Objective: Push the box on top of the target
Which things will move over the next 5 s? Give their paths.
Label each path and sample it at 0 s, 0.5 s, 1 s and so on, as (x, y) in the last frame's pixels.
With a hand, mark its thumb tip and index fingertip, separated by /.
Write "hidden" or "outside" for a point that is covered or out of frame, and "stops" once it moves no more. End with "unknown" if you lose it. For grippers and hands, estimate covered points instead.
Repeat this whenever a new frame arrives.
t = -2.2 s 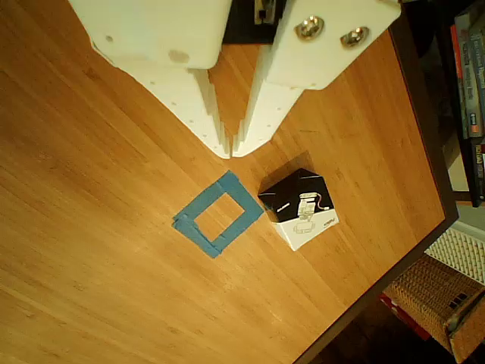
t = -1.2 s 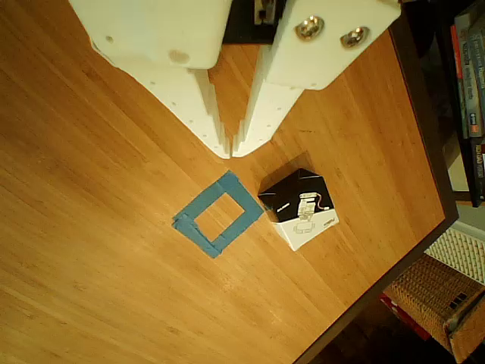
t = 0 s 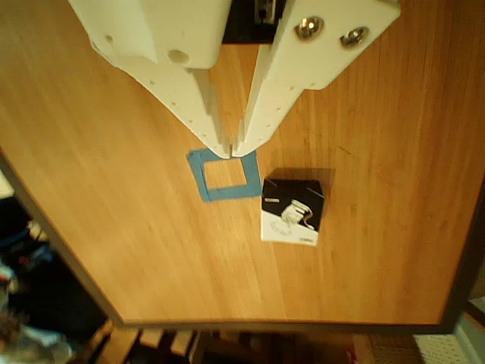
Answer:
black and white box: (292, 209) (272, 181) (252, 152) (242, 118) (239, 82) (256, 77) (241, 70) (249, 81) (259, 89) (271, 89) (277, 90)
human hand: outside outside outside outside (2, 11)/(18, 4) (19, 5)/(42, 2) (27, 0)/(47, 0) (34, 0)/(55, 0) (40, 1)/(62, 1) (46, 9)/(66, 5) (45, 15)/(66, 7)

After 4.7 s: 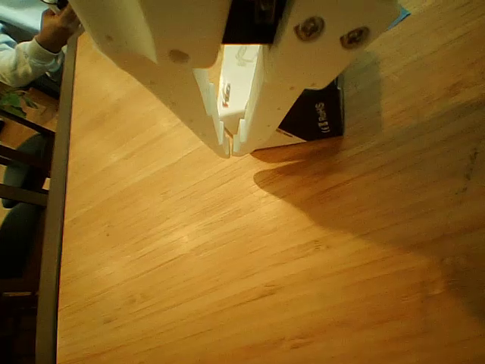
black and white box: (277, 89) (277, 91) (278, 92) (278, 92) (269, 93) (252, 97) (239, 103) (233, 116) (229, 125) (223, 126) (207, 125)
human hand: (48, 11)/(68, 6) (43, 17)/(65, 7) (39, 23)/(62, 9) (36, 27)/(60, 9) (35, 21)/(59, 6) (28, 13)/(53, 3) (22, 9)/(47, 1) (21, 13)/(46, 1) (23, 17)/(47, 3) (19, 14)/(43, 2) (15, 2)/(36, 0)

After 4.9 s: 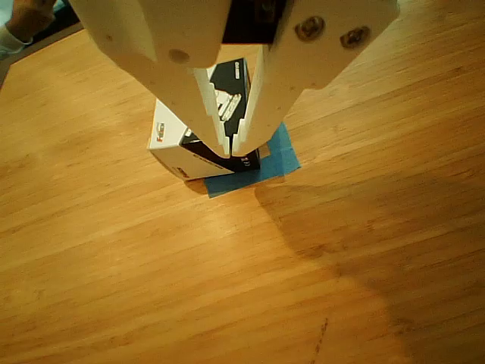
black and white box: (208, 125) (205, 123) (189, 127) (191, 172) (187, 214) (182, 227) (196, 211) (215, 216) (227, 220) (234, 228) (234, 232)
human hand: (17, 2)/(39, 0) (8, 4)/(24, 1) outside outside outside outside outside outside outside outside outside

